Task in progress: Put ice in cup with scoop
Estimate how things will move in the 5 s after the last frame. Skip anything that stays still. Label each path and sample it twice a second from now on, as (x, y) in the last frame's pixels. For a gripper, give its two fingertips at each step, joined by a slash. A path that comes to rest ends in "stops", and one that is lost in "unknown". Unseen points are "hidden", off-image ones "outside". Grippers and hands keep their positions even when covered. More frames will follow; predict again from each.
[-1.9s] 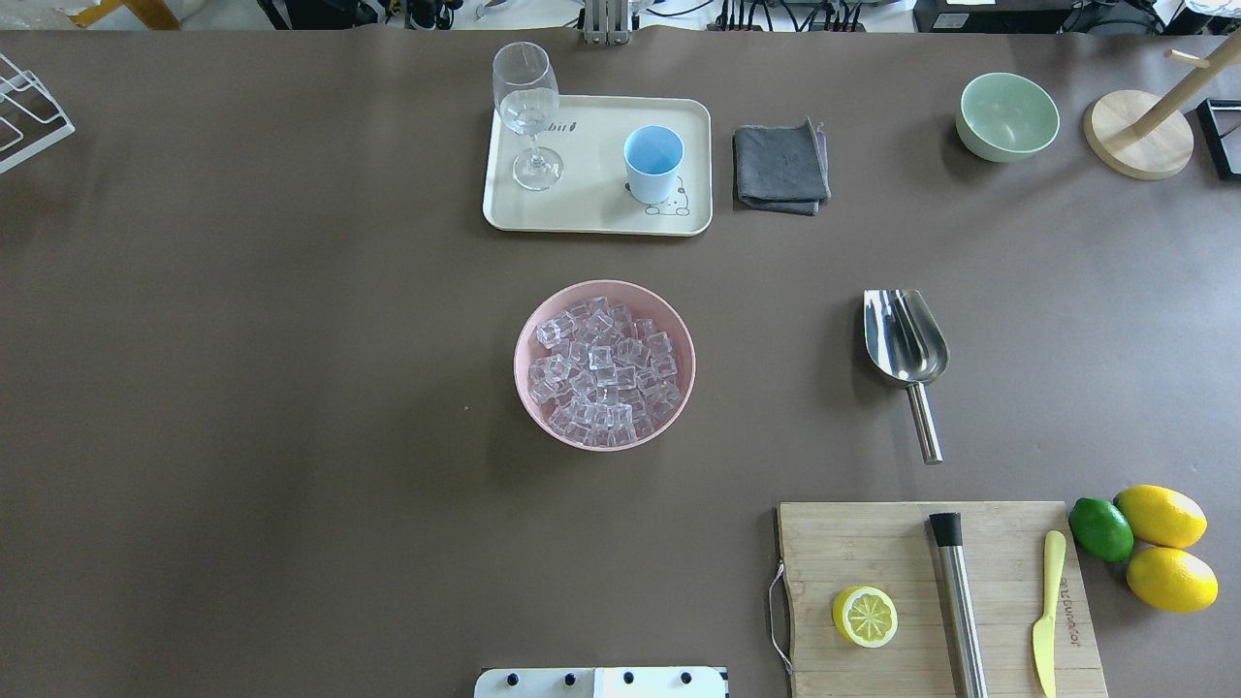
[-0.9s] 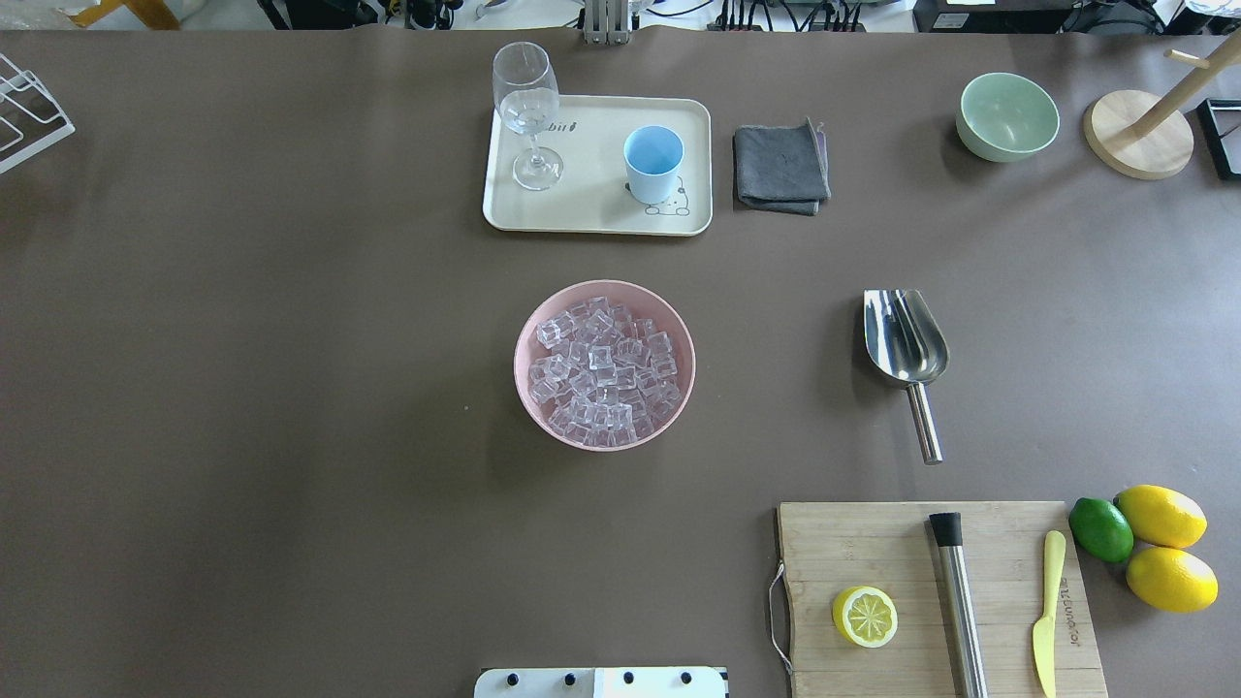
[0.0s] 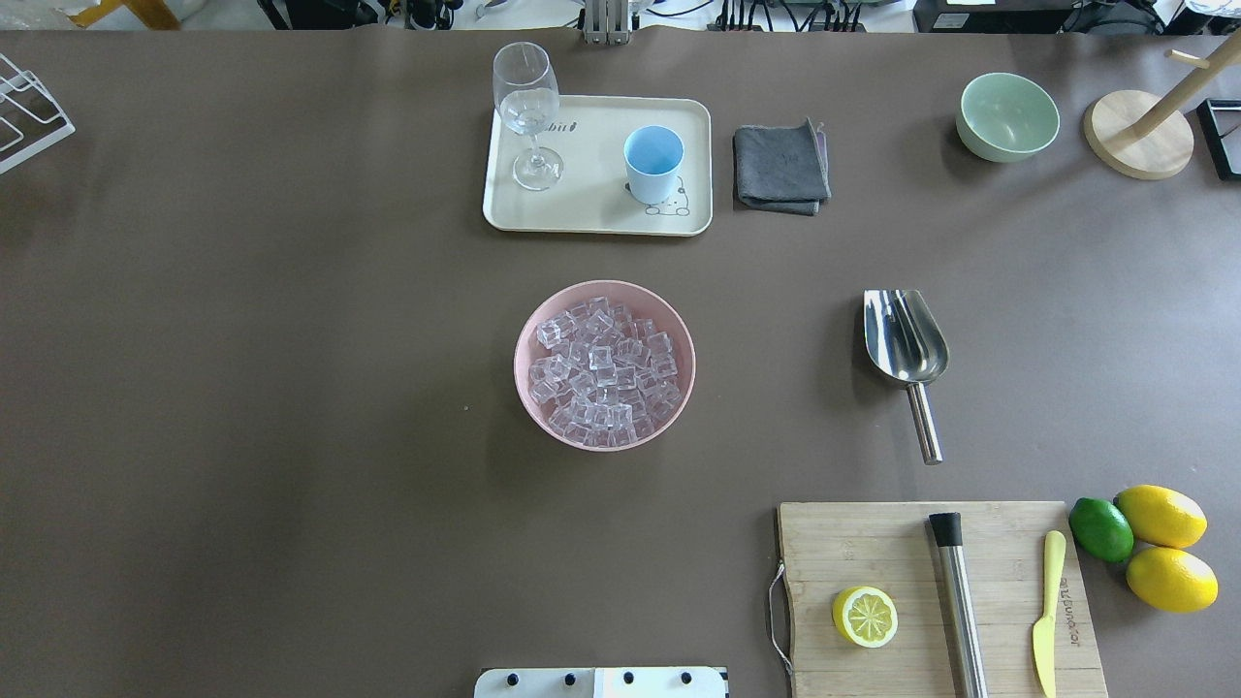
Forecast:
metal scoop: (909, 359) (909, 359) (909, 359) (909, 359) (909, 359) (909, 359) (909, 359) (909, 359) (906, 359) (924, 321) (943, 281)
robot's left gripper: outside outside outside outside (43, 263)/(82, 311) (165, 282)/(191, 340) (235, 301)/(254, 362) (276, 310)/(292, 374) (307, 322)/(320, 388) (323, 335)/(334, 402) (357, 352)/(363, 422)
robot's right gripper: (1226, 292)/outside (1009, 324)/(1090, 327) (926, 402)/(1006, 399) (900, 426)/(975, 421) (889, 425)/(961, 423) (886, 429)/(957, 428) (885, 434)/(953, 434) (898, 439)/(936, 438) (907, 441)/(923, 440) (939, 412)/(956, 409) (994, 354)/(1011, 346)

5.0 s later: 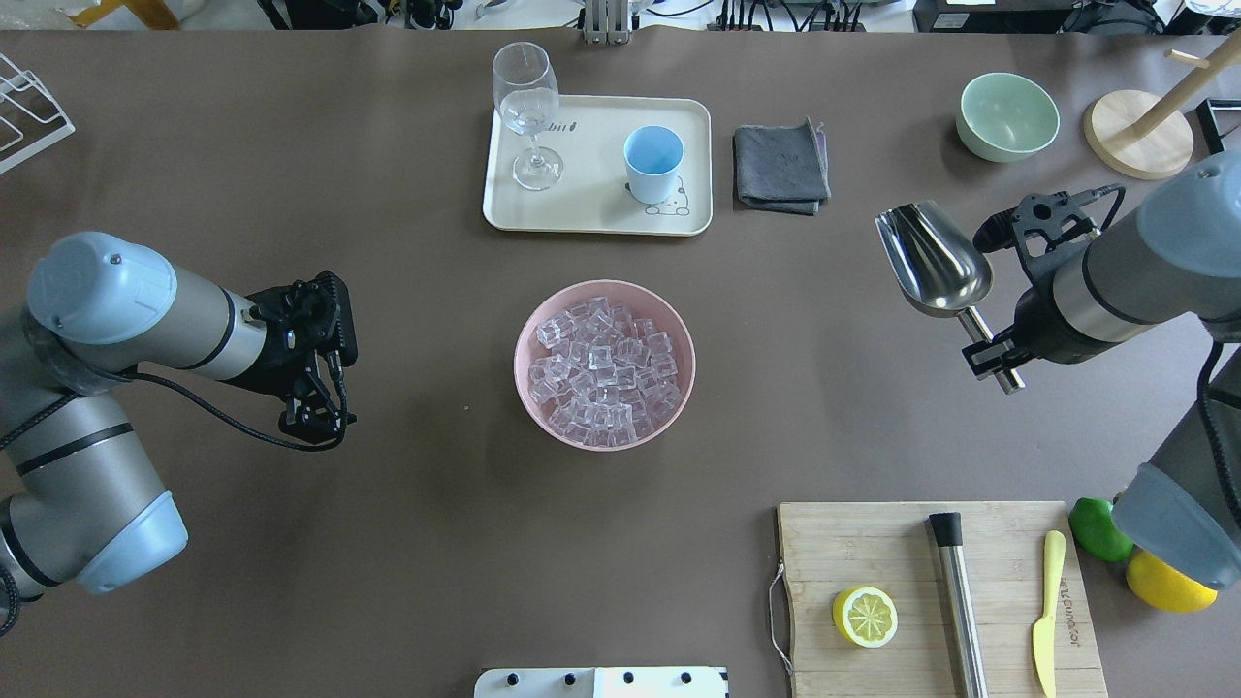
metal scoop: (944, 281) (919, 276) (886, 273) (807, 289) hidden (701, 351) (693, 350) (685, 349) (676, 361) (678, 368) (674, 375)
robot's left gripper: (356, 352)/(363, 422) (391, 364)/(394, 436) (413, 376)/(414, 449) (432, 374)/(434, 447) (455, 380)/(456, 453) (479, 381)/(480, 454) (491, 371)/(493, 443) (505, 369)/(509, 440) (504, 370)/(517, 438) stops
robot's right gripper: (994, 354)/(1010, 346) (1007, 339)/(1024, 327) (969, 348)/(984, 333) (872, 367)/(888, 350) (841, 395)/(850, 375) (803, 386)/(811, 365) (802, 374)/(809, 353) (783, 374)/(790, 354) (770, 387)/(776, 368) (773, 388)/(779, 370) (767, 398)/(772, 380)

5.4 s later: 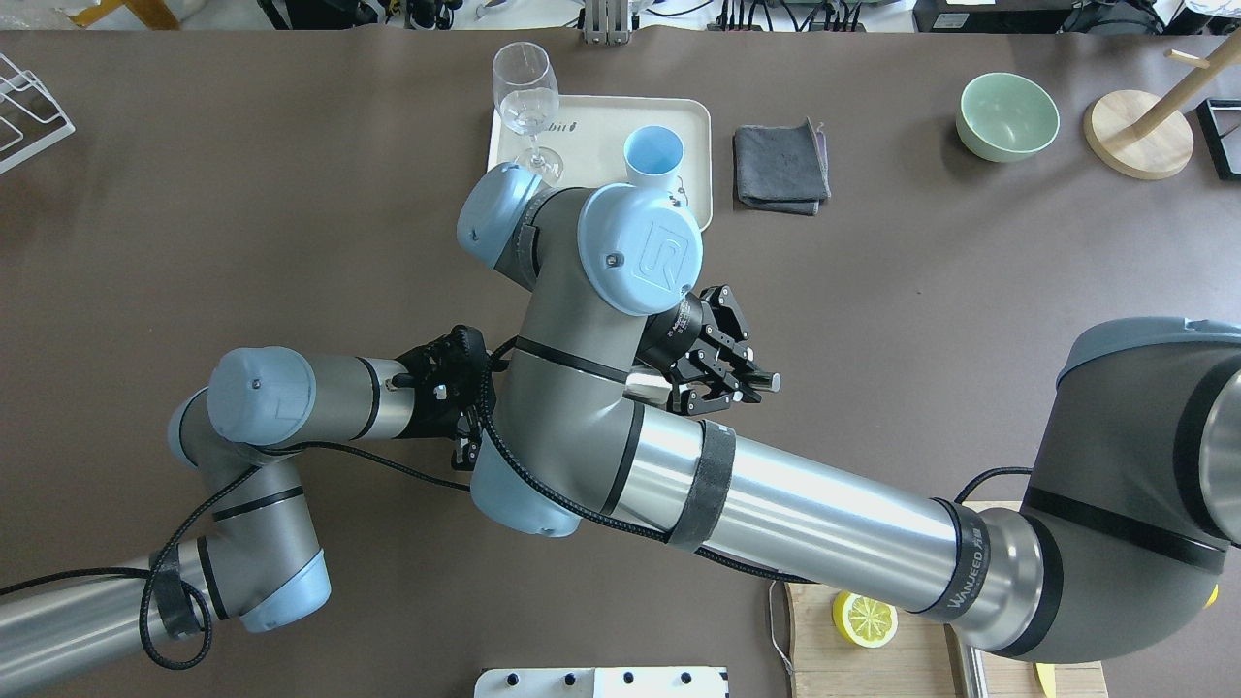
metal scoop: (669, 382) (672, 387) (670, 391) (664, 392) (659, 394) (654, 397) (645, 395) (633, 390) (622, 370) (649, 318) (702, 275)
robot's left gripper: (507, 369)/(521, 437) (506, 363)/(522, 431) (505, 359)/(522, 427) (504, 360)/(520, 427) (504, 360)/(520, 427) (504, 359)/(520, 427) (504, 359)/(520, 427) (504, 359)/(520, 427) (501, 359)/(517, 428) (489, 356)/(506, 426) (449, 351)/(467, 423)
robot's right gripper: (755, 399)/(760, 381) (771, 405)/(774, 387) (772, 406)/(775, 389) (759, 407)/(761, 390) (760, 410)/(761, 393) (756, 419)/(757, 402) (748, 426)/(749, 408) (737, 422)/(738, 404) (720, 407)/(721, 389) (734, 385)/(740, 368) (757, 364)/(771, 353)

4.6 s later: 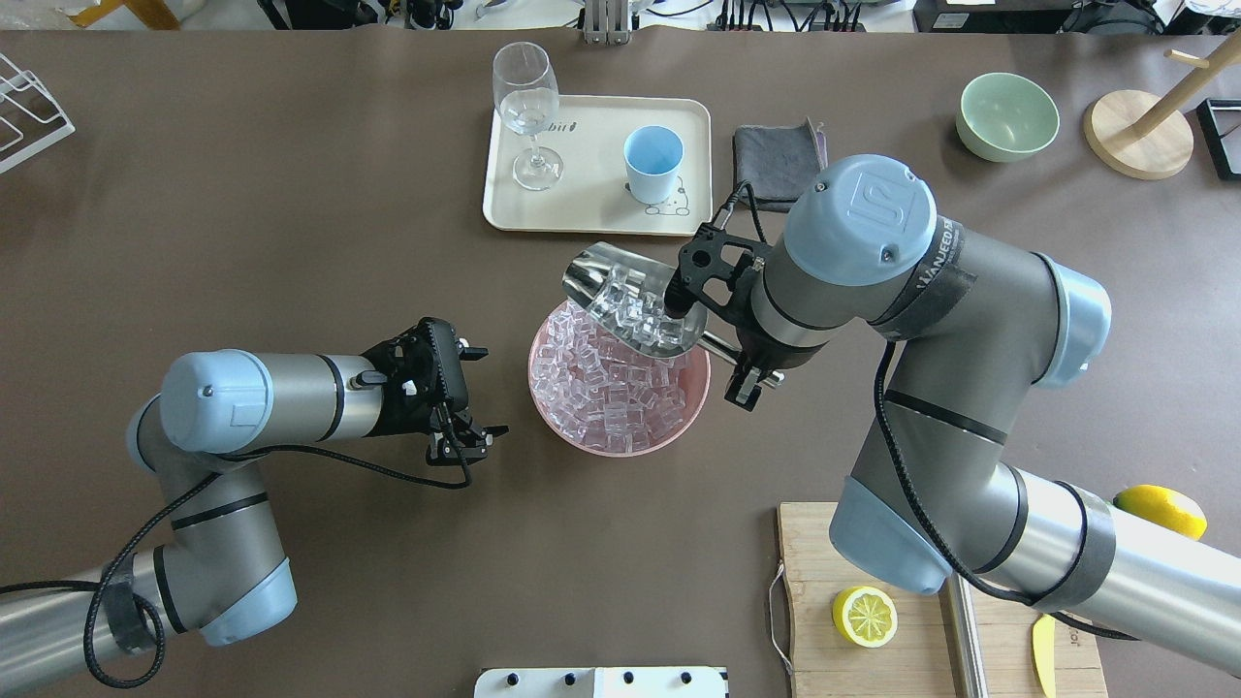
metal scoop: (654, 310) (711, 268) (749, 236) (732, 215) (677, 192) (655, 183) (658, 174) (654, 174) stops
robot's left gripper: (484, 356)/(500, 426) (439, 347)/(459, 419) (352, 302)/(379, 375) (189, 265)/(221, 327) (45, 240)/(91, 292) outside outside outside outside outside outside
robot's right gripper: (738, 381)/(746, 365) (757, 361)/(772, 351) (758, 342)/(777, 340) (739, 312)/(757, 311) (673, 290)/(691, 291) (632, 269)/(651, 272) (634, 241)/(652, 246) (629, 247)/(648, 254) stops

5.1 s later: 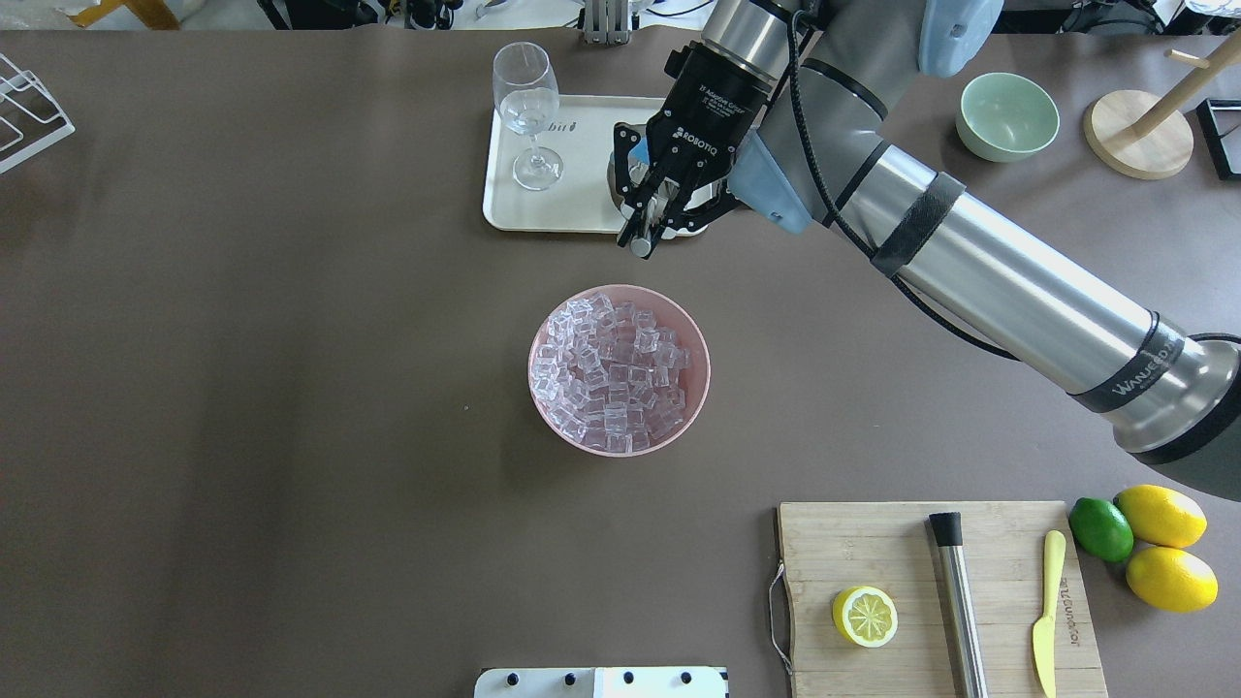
metal scoop: (646, 174) (673, 185) (770, 223) (844, 313) (877, 352) (893, 368) stops
robot's right gripper: (621, 246)/(639, 256) (641, 255)/(659, 263) (758, 313)/(776, 318) (843, 411)/(862, 413) (883, 454)/(900, 455) (894, 460)/(911, 460) (902, 464)/(918, 464) (903, 464)/(920, 463) (902, 463)/(920, 463) (886, 460)/(937, 458) (878, 440)/(952, 437)

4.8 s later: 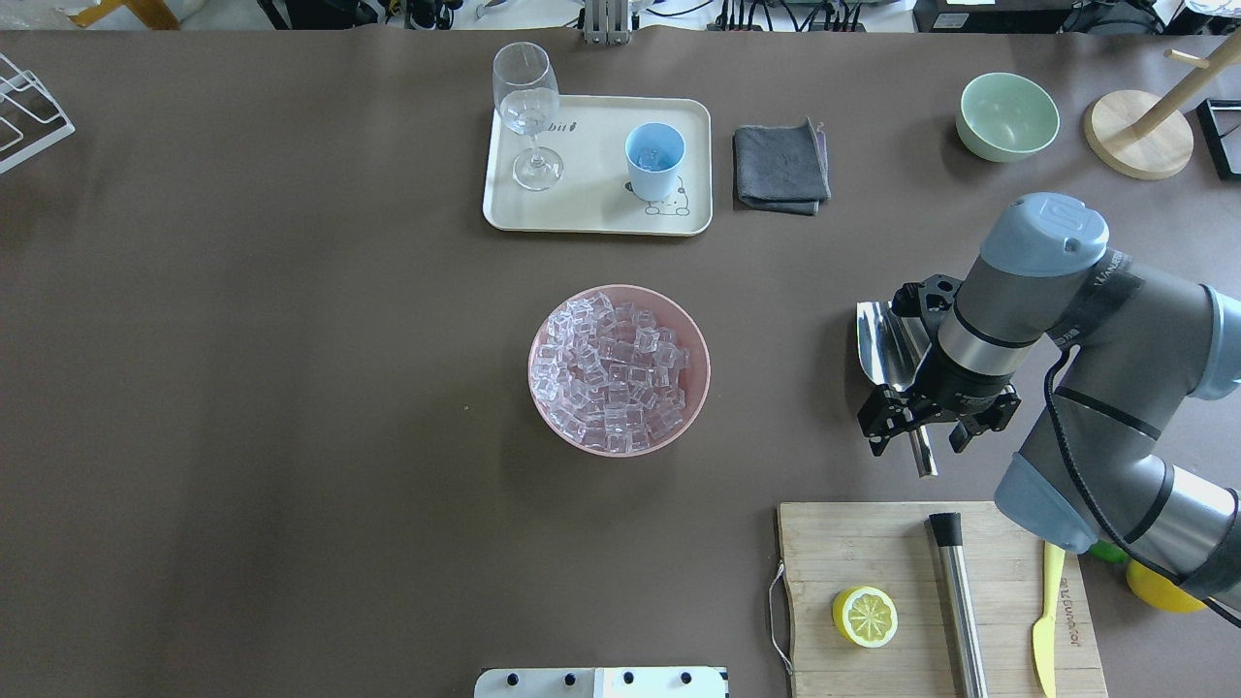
robot's right gripper: (875, 452)/(948, 449) (905, 386)/(981, 388) (1050, 340)/(1125, 331) outside outside outside outside stops

